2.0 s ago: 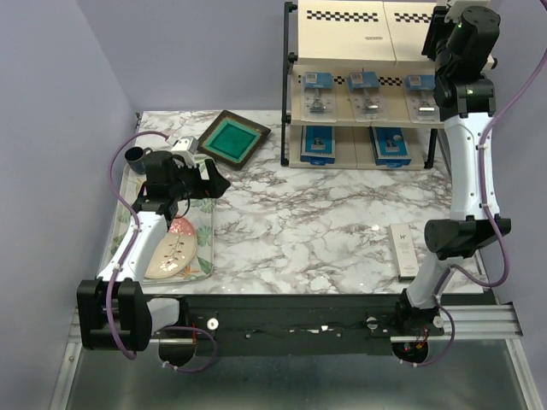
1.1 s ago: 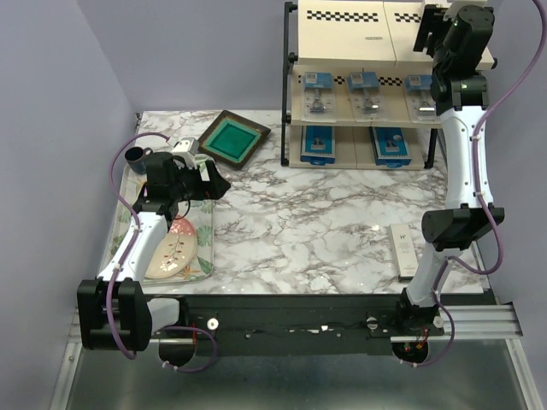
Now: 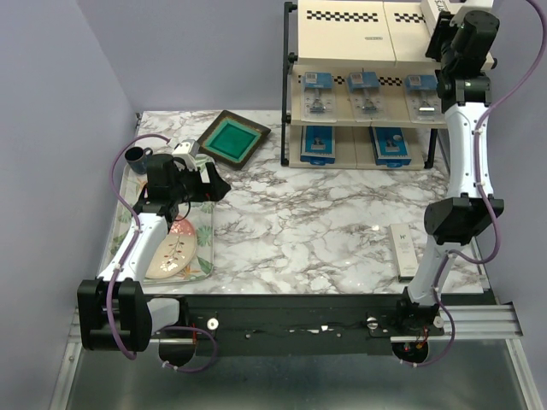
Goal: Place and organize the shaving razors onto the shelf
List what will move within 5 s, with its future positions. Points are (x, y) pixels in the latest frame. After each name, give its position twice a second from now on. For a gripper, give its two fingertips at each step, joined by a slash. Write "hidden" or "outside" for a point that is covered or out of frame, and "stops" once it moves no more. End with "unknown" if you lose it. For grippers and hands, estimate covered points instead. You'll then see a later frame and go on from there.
white Harry's razor box: (441, 20) (434, 29) stops
white Harry's razor box: (404, 252) (404, 252) (404, 252) (404, 252) (404, 252) (404, 252) (405, 252) (400, 250) (367, 240) (311, 235) (298, 244)
robot's left gripper: (208, 185)/(230, 186) (210, 187)/(232, 188) (210, 187)/(232, 187) (210, 187)/(231, 188) (210, 187)/(231, 187) (228, 179)/(249, 186) (246, 199)/(266, 208) (247, 200)/(267, 210) (247, 194)/(261, 218) (282, 176)/(280, 206) (261, 183)/(269, 213)
robot's right gripper: (436, 36)/(456, 37) (432, 45)/(454, 46) (431, 46)/(453, 48) (426, 48)/(455, 51) (420, 55)/(451, 58) (409, 161)/(442, 161) (389, 231)/(417, 223) (381, 235)/(400, 229) (348, 215)/(358, 208) (325, 209)/(324, 199) (322, 251)/(320, 228)

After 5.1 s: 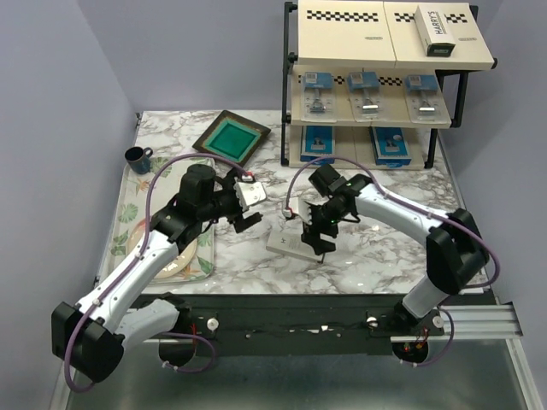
white Harry's razor box: (296, 246) (294, 247) (291, 250) (293, 247) (302, 224) (297, 226) (299, 228) (295, 235) (294, 248) (297, 247) (298, 243)
robot's left gripper: (252, 186)/(263, 215) (226, 187)/(242, 213) (224, 187)/(242, 212) (224, 184)/(243, 208) (243, 195)/(251, 226) (280, 195)/(272, 224) (286, 216)/(278, 230) (283, 221)/(278, 232) (284, 240)/(280, 247) (272, 211)/(278, 223) (255, 231)/(270, 235)
robot's right gripper: (316, 252)/(315, 230) (305, 252)/(305, 229) (296, 256)/(298, 233) (296, 266)/(299, 244) (309, 236)/(310, 225) (307, 240)/(302, 228) (308, 240)/(302, 229) (315, 233)/(310, 216) (331, 225)/(337, 201) (327, 221)/(337, 198) (329, 232)/(329, 232)

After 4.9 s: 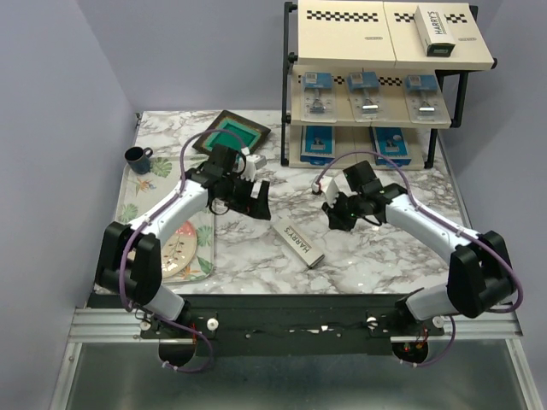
white Harry's razor box: (298, 243) (298, 243) (287, 245) (287, 245) (287, 245) (284, 242) (291, 209) (331, 97) (350, 24) (344, 17) (344, 20)
robot's left gripper: (252, 212)/(271, 219) (269, 252)/(272, 253) (276, 248)/(278, 248) (260, 236)/(283, 241) (275, 256)/(299, 264) (270, 252)/(289, 258) (281, 224)/(295, 233) (308, 114)/(326, 125) (326, 48)/(346, 56) (326, 24)/(348, 28) (326, 31)/(347, 36)
robot's right gripper: (330, 226)/(330, 226) (328, 257)/(328, 257) (299, 245)/(299, 245) (312, 241)/(321, 225) (328, 207)/(349, 194) (333, 209)/(356, 198) (333, 203)/(356, 191) (352, 199)/(377, 188) (355, 210)/(380, 199) (357, 212)/(381, 203) (360, 215)/(385, 207)

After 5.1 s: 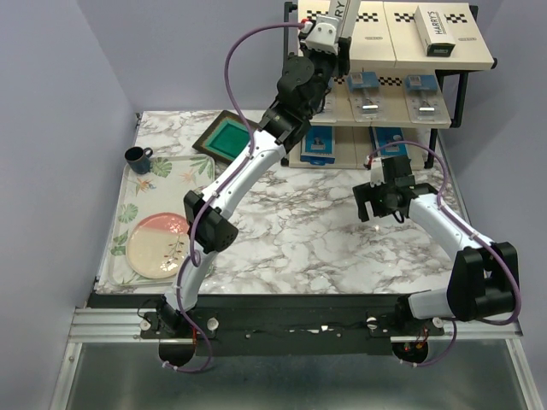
white Harry's razor box: (344, 20) (339, 38) (338, 41) (338, 41) (338, 41) (338, 41) (338, 41) (339, 40) (341, 38) stops
robot's left gripper: (325, 32)/(346, 36) (317, 29)/(351, 35) (321, 18)/(356, 28) (265, 2)/(265, 2) (306, 73)/(306, 73) (339, 63)/(339, 63) (370, 68)/(370, 68) (314, 48)/(314, 48) (325, 65)/(325, 65) (345, 69)/(345, 69) (303, 37)/(303, 37)
robot's right gripper: (361, 215)/(385, 207) (364, 214)/(389, 207) (364, 215)/(389, 208) (362, 205)/(387, 198) (362, 212)/(386, 206) (363, 216)/(388, 210) (364, 216)/(389, 211) (364, 216)/(389, 211) (364, 214)/(388, 209) (366, 214)/(390, 209) (365, 146)/(365, 146)

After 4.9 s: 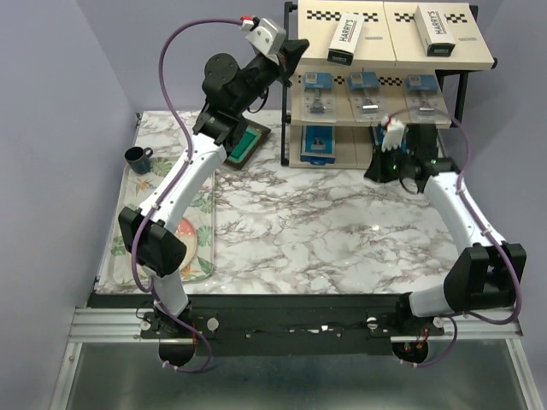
robot's left gripper: (307, 41)/(307, 41) (304, 44)/(304, 44) (314, 44)/(314, 44) (319, 48)/(319, 48) (330, 53)/(330, 53) (324, 58)/(324, 58) (301, 45)/(301, 45) (295, 66)/(295, 66) (303, 74)/(303, 74) (284, 83)/(312, 102) (282, 139)/(300, 164)
robot's right gripper: (365, 174)/(367, 173) (373, 78)/(373, 78) (370, 59)/(370, 59) (368, 44)/(368, 44) (359, 41)/(360, 41) (370, 43)/(372, 43) (369, 60)/(369, 60) (347, 70)/(347, 70) (343, 60)/(343, 60) (342, 104)/(368, 94) (376, 192)/(407, 186)

